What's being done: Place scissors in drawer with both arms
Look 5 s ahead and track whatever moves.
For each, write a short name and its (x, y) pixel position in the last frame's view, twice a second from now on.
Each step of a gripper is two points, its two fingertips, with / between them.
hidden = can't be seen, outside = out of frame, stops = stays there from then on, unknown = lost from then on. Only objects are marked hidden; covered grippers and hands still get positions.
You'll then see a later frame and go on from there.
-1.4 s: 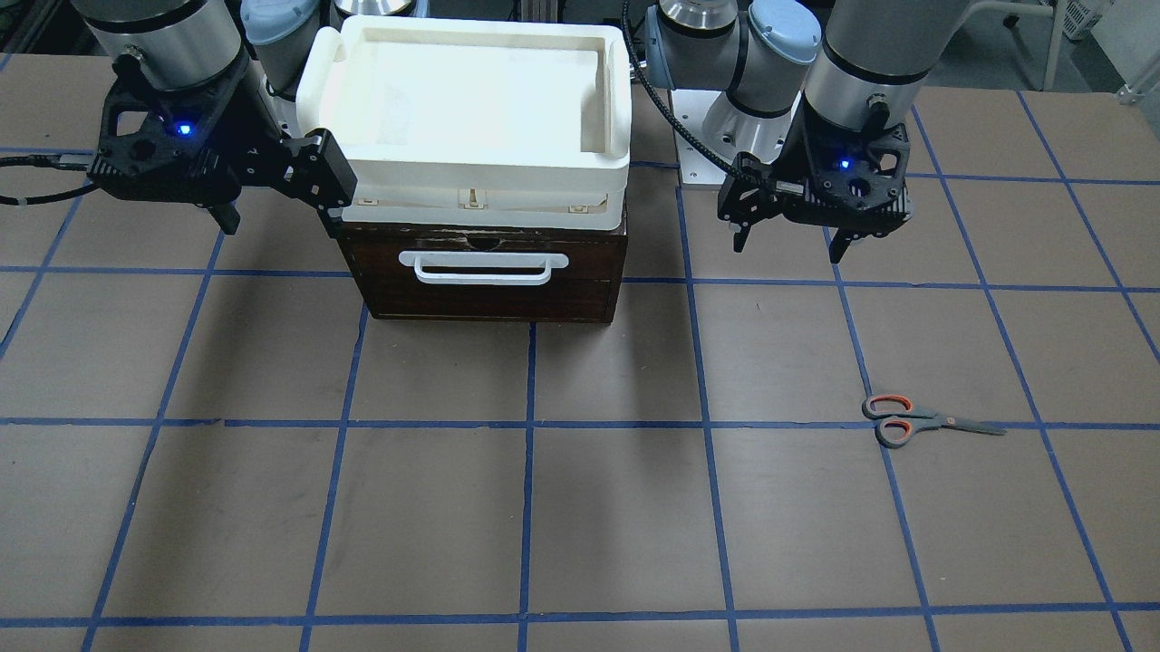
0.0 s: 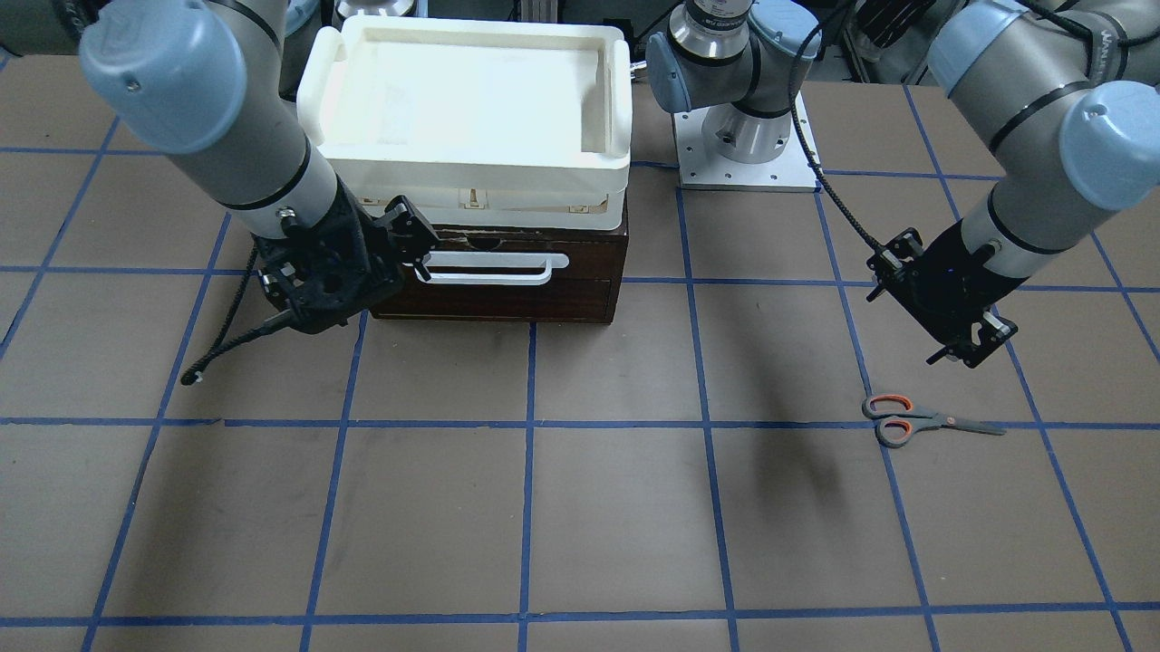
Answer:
robot's left gripper: (925, 357)/(871, 301) (964, 407)/(934, 344) (963, 448)/(946, 388) (948, 451)/(941, 396) (935, 447)/(927, 393) (926, 441)/(917, 390) (919, 434)/(911, 389) (921, 429)/(916, 401) (922, 427)/(918, 406) (930, 431)/(926, 410) (945, 439)/(941, 418)
robot's right gripper: (418, 272)/(341, 310) (476, 259)/(434, 323) (467, 254)/(455, 325) (454, 266)/(454, 337) (458, 274)/(459, 344) (459, 269)/(460, 338) (465, 267)/(468, 331) (467, 268)/(469, 330) (466, 275)/(469, 324) (462, 288)/(466, 335) (462, 303)/(467, 348)

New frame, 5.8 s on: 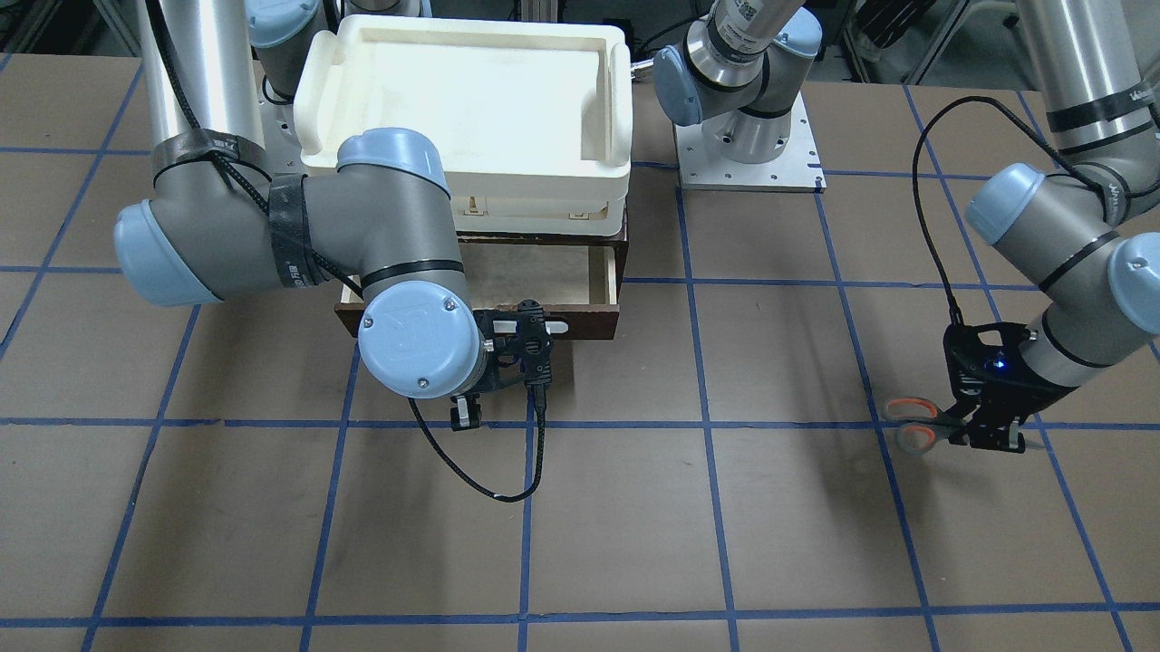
orange-handled scissors: (944, 426) (924, 411) (904, 396) (904, 391) (904, 389) (893, 385) (874, 381) (847, 375) (736, 356) (652, 339) (570, 323)
wooden drawer with white handle: (478, 290) (479, 299) (480, 308) (477, 317) (477, 323) stops
robot's left gripper: (951, 441)/(947, 419) (929, 428)/(925, 405) (917, 415)/(912, 392) (912, 406)/(908, 383) (911, 402)/(907, 378) (917, 403)/(912, 378) (905, 400)/(900, 375) (856, 390)/(850, 364) (753, 367)/(746, 342) (629, 335)/(625, 311) (558, 323)/(554, 300)
robot's right gripper: (459, 335)/(463, 380) (461, 357)/(466, 399) (462, 380)/(467, 421) (456, 393)/(460, 433) (454, 406)/(458, 446) (455, 416)/(459, 455) (453, 409)/(457, 469) (443, 412)/(448, 491) (387, 403)/(382, 490) (278, 308)/(224, 387) (282, 211)/(193, 257)

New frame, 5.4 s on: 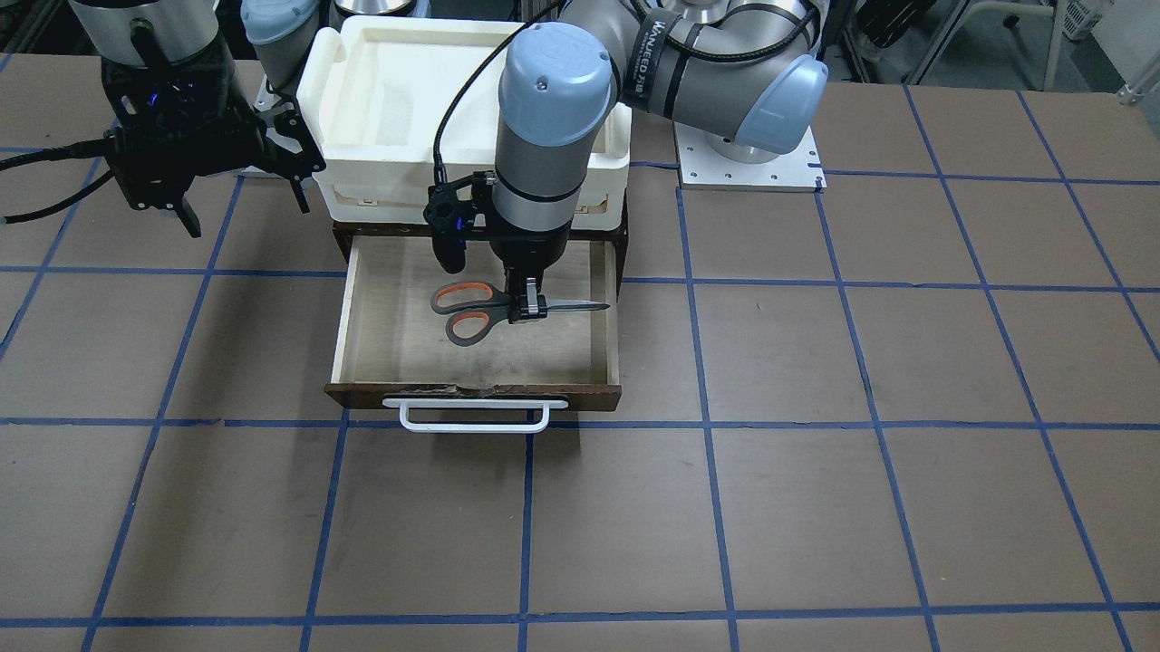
orange-handled scissors: (504, 310) (480, 312) (472, 315) stops
robot's left gripper: (516, 319)/(512, 296) (483, 320)/(481, 298) (479, 324)/(478, 302) (481, 327)/(480, 305) (482, 332)/(480, 298) (496, 345)/(488, 284) (532, 356)/(518, 291) (618, 342)/(572, 279) (725, 315)/(643, 276) (787, 272)/(698, 256) (826, 258)/(738, 251)

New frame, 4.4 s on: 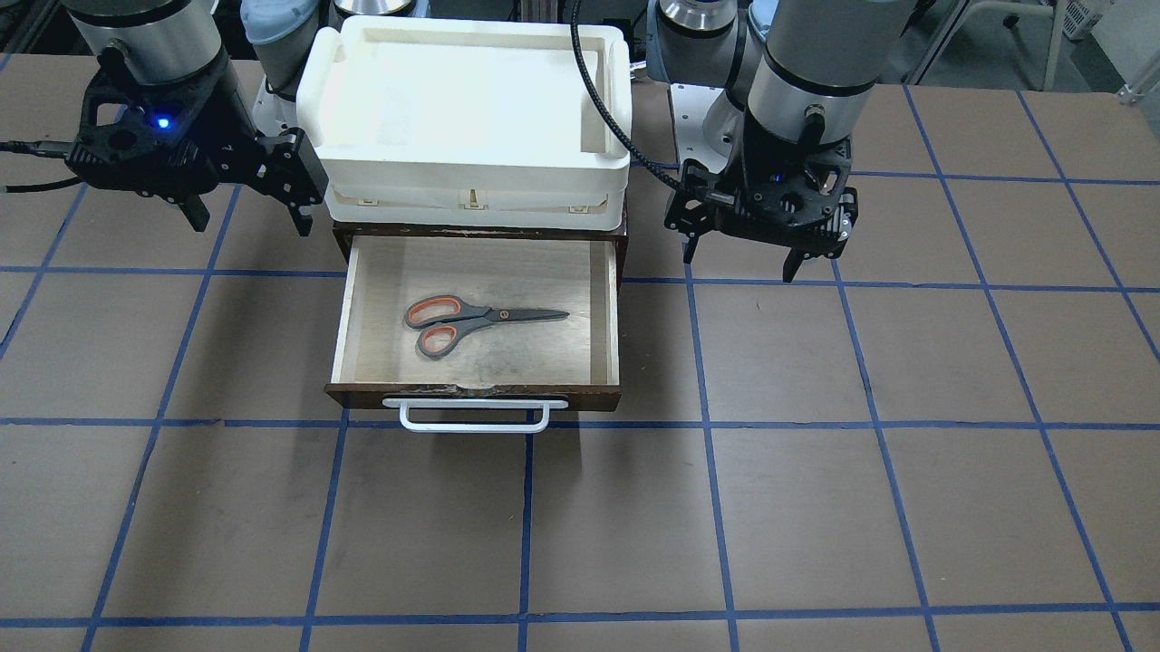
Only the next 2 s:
robot's left gripper: (781, 277)/(691, 260) (825, 259)/(736, 251) (829, 251)/(742, 247) stops

